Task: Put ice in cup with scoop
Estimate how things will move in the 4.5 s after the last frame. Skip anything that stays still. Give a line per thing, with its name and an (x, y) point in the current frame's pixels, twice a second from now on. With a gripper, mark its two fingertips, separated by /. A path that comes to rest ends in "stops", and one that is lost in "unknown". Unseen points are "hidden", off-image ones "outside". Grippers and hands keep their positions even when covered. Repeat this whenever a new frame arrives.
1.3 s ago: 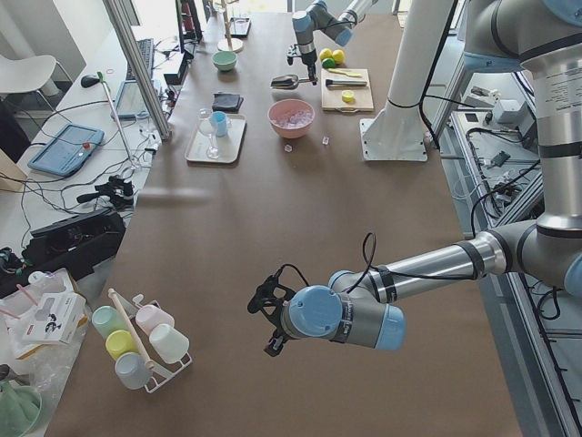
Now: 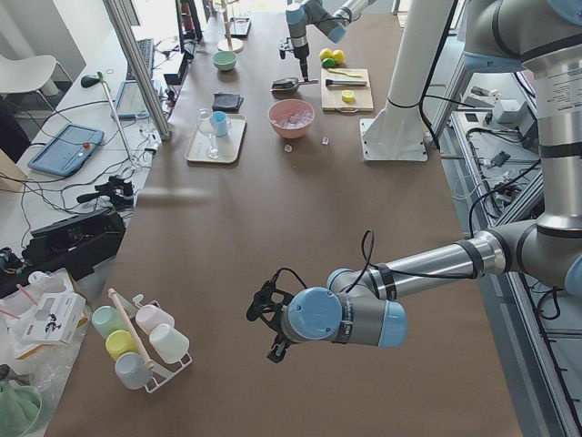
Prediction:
robot's left gripper: (276, 347)/(294, 315) (274, 347)/(287, 312) (277, 342)/(281, 306) (282, 330)/(281, 294) (284, 329)/(282, 293) (285, 326)/(280, 291) (286, 330)/(281, 295) stops
robot's right gripper: (307, 83)/(306, 73) (294, 57)/(291, 46) (295, 27)/(291, 17) (299, 11)/(296, 2) stops

